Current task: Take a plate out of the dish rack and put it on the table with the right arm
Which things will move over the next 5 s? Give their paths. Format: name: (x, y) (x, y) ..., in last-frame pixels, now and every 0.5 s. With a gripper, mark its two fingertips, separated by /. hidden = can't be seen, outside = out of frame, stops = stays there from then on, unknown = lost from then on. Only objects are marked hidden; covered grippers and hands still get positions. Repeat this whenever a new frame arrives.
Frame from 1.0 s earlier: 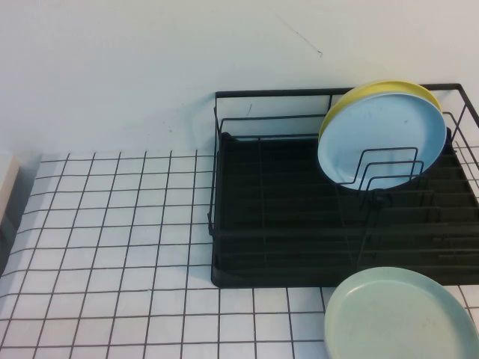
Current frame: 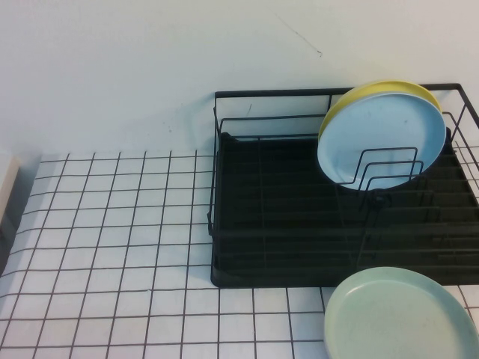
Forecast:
light blue plate: (382, 141) (382, 141) (382, 141) (382, 141) (382, 141) (382, 141) (382, 141) (381, 143) (376, 73) (416, 137) (411, 323)
robot gripper: outside outside outside outside outside outside (409, 119)/(421, 118) (410, 112)/(414, 116) (418, 43)/(422, 44) outside (474, 311)/(477, 317)

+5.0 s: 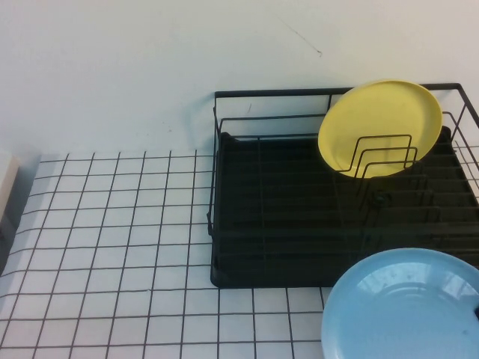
light blue plate: (411, 323) (403, 319) (404, 326) (405, 334) stops
robot gripper: (474, 311)/(477, 317) (454, 313)/(457, 319) outside outside outside outside outside outside outside outside outside

